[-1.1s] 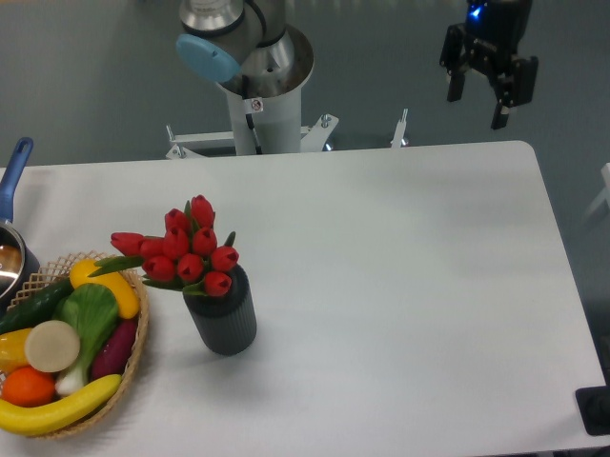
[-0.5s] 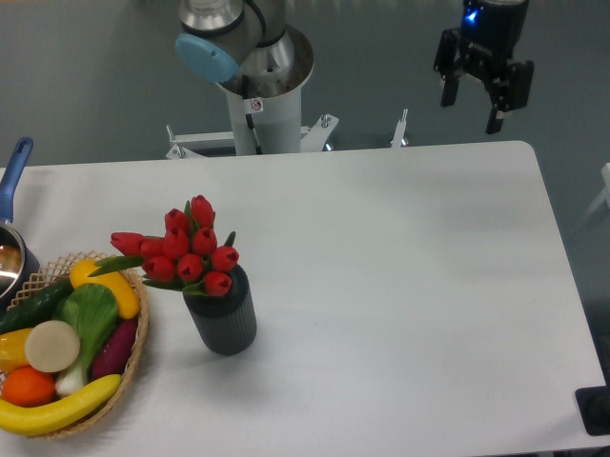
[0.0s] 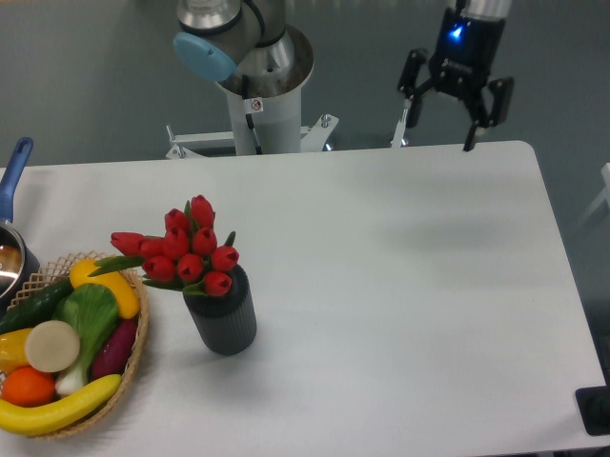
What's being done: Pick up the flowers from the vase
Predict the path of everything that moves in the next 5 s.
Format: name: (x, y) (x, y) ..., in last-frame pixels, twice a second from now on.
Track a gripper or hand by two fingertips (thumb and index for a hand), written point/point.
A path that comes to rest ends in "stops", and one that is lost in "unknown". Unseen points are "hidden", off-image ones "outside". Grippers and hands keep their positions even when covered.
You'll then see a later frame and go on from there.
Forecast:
red tulip bouquet: (184, 259) (184, 259) (184, 259) (184, 259) (184, 259) (184, 259) (184, 257) (183, 254) (183, 251) (188, 221) (228, 169)
gripper: (467, 147)/(413, 127) (410, 185)/(357, 159) (359, 236)/(314, 206) (305, 260)/(264, 223) (252, 285)/(218, 242) (225, 291)/(195, 246) (210, 294)/(184, 249) (200, 288)/(187, 267) (202, 284)/(188, 264) (201, 251)/(183, 230) (232, 197)/(209, 175)

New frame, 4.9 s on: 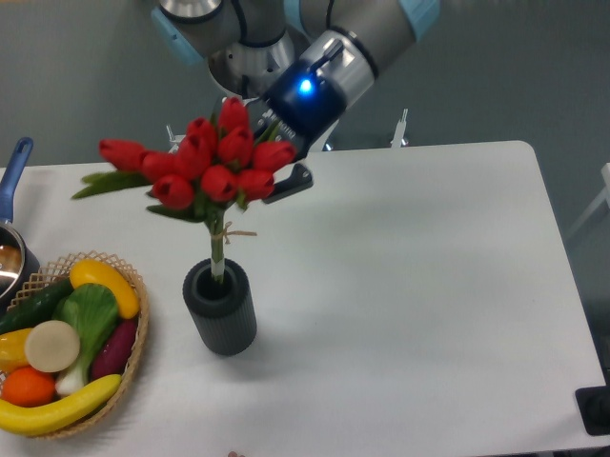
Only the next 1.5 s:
red tulip bouquet: (201, 177) (321, 142) (390, 150) (459, 158)
human hand: (242, 455)/(233, 454) (242, 454)/(232, 449) (246, 385)/(212, 395) (251, 315)/(193, 340)
gripper: (219, 210)/(197, 188) (332, 182)/(305, 164) (451, 178)/(421, 167) (463, 194)/(434, 184)

